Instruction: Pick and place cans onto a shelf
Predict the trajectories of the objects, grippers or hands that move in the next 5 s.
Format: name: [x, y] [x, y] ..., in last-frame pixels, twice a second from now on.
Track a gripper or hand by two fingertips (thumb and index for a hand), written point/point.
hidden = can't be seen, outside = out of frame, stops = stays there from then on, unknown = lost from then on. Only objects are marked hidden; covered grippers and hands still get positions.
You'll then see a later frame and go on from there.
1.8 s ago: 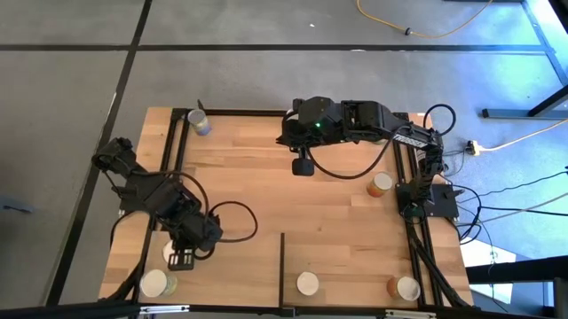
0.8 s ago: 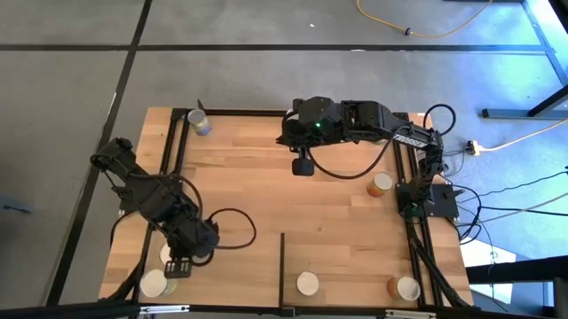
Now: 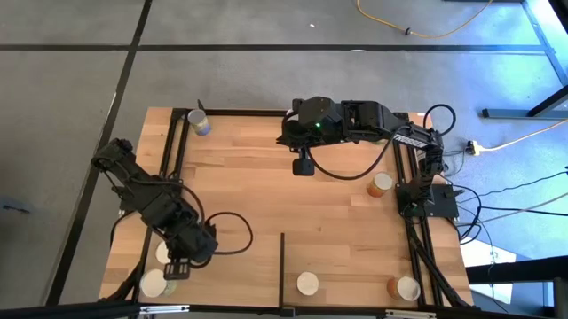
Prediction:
robot's left gripper: [183, 256]/[183, 256] [184, 250]/[184, 250] [200, 197]/[200, 197] [192, 176]/[192, 176] [185, 149]/[185, 149] [178, 128]/[178, 129] [164, 107]/[166, 109] [150, 92]/[152, 93] [154, 89]/[155, 91] [164, 95]/[166, 98] [144, 90]/[146, 93]
robot's right gripper: [277, 144]/[277, 141] [277, 143]/[277, 141] [293, 139]/[293, 137] [299, 145]/[299, 143] [312, 136]/[313, 134] [310, 127]/[311, 125] [319, 110]/[320, 109] [313, 106]/[314, 105] [308, 103]/[309, 101] [308, 102]/[309, 101] [306, 106]/[307, 105]

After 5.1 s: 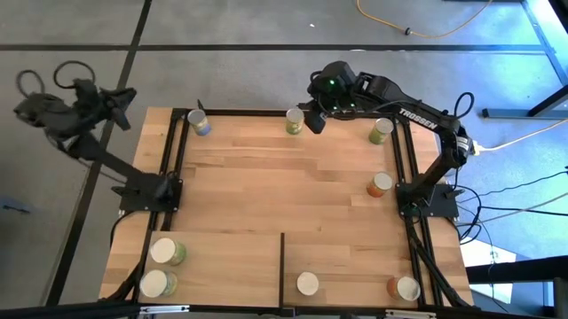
robot's left gripper: [135, 90]/[138, 92] [152, 159]/[152, 161] [177, 159]/[178, 161] [184, 137]/[187, 139] [200, 140]/[202, 141] [193, 129]/[195, 130] [205, 137]/[208, 138] [219, 150]/[221, 152] [210, 133]/[213, 134] [206, 125]/[208, 125] [201, 122]/[204, 122]
robot's right gripper: [306, 107]/[307, 106] [302, 115]/[303, 114] [298, 125]/[299, 123] [296, 131]/[296, 129] [295, 133]/[295, 132] [295, 133]/[295, 132] [295, 133]/[295, 132] [304, 138]/[304, 136] stops

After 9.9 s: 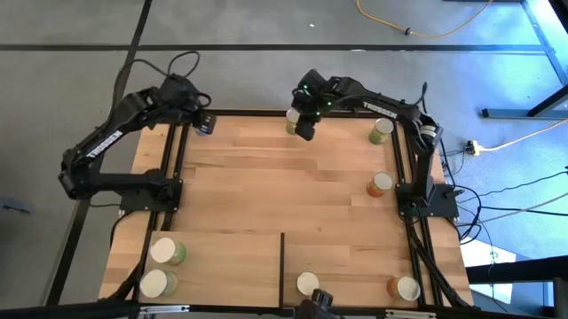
green can with silver lid: [295, 121] [295, 121] [295, 121] [295, 121] [295, 121] [293, 120] [292, 119] [292, 117] [292, 114] [284, 125] [263, 155]
human hand: outside outside [337, 317]/[340, 313] [337, 304]/[338, 297] [330, 290]/[330, 283] [322, 286]/[323, 279] [315, 287]/[317, 280] [315, 297]/[319, 292] [316, 308]/[320, 303] outside outside
robot's left gripper: [204, 115]/[207, 116] [201, 114]/[204, 115] [201, 115]/[203, 116] [200, 115]/[203, 116] [201, 115]/[203, 116] [200, 115]/[203, 116] [200, 115]/[203, 116] [200, 115]/[203, 116] [200, 115]/[203, 116] [201, 116]/[203, 117] [205, 128]/[207, 130]
robot's right gripper: [297, 127]/[297, 125] [307, 131]/[307, 130] [306, 132]/[306, 129] [305, 125]/[304, 120] [307, 123]/[306, 118] [301, 125]/[298, 120] [297, 123]/[296, 120] [298, 123]/[298, 123] [299, 119]/[299, 119] [286, 128]/[286, 128] [268, 162]/[268, 162]

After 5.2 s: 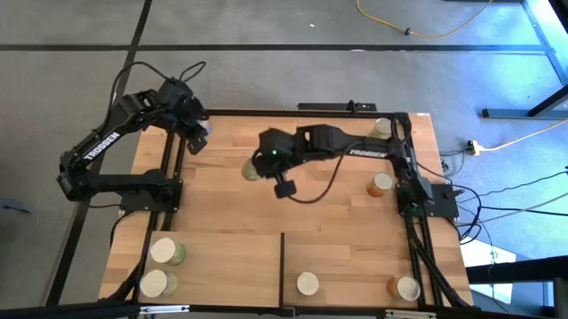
green can with silver lid: [254, 167] [247, 187] [246, 217] [259, 232] [266, 240] stops
robot's left gripper: [206, 131]/[208, 134] [205, 139]/[206, 142] [205, 152]/[206, 155] [206, 156]/[206, 158] [206, 156]/[206, 159] [206, 156]/[206, 159] [206, 156]/[206, 159] [206, 156]/[206, 159] [211, 163]/[211, 166] [230, 182]/[230, 183] [244, 221]/[244, 221]
robot's right gripper: [260, 172]/[260, 172] [254, 195]/[254, 195] [257, 224]/[257, 224] [268, 238]/[268, 238] [274, 246]/[274, 246] [274, 247]/[274, 247] [270, 249]/[270, 247] [268, 249]/[267, 247] [282, 216]/[282, 216] [292, 222]/[292, 222] [298, 203]/[298, 203]

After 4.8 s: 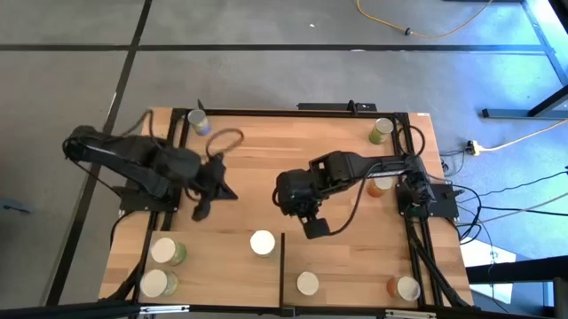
green can with silver lid: [263, 244] [264, 244] [263, 244] [261, 245] [258, 247] [256, 248] [255, 248] [245, 250] [236, 249] stops
robot's left gripper: [238, 200]/[238, 200] [257, 241]/[257, 241] [248, 220]/[248, 220] [243, 215]/[243, 215] [240, 221]/[240, 221] [237, 220]/[237, 220] [235, 220]/[235, 220] [229, 223]/[229, 223] [224, 221]/[224, 221] stops
robot's right gripper: [295, 214]/[295, 214] [298, 196]/[298, 196] [286, 225]/[286, 225] [275, 235]/[275, 235] [265, 237]/[265, 237] [281, 242]/[281, 242] [268, 248]/[268, 248] [258, 253]/[258, 253] [247, 251]/[247, 251] [248, 243]/[248, 243] [256, 251]/[256, 251]

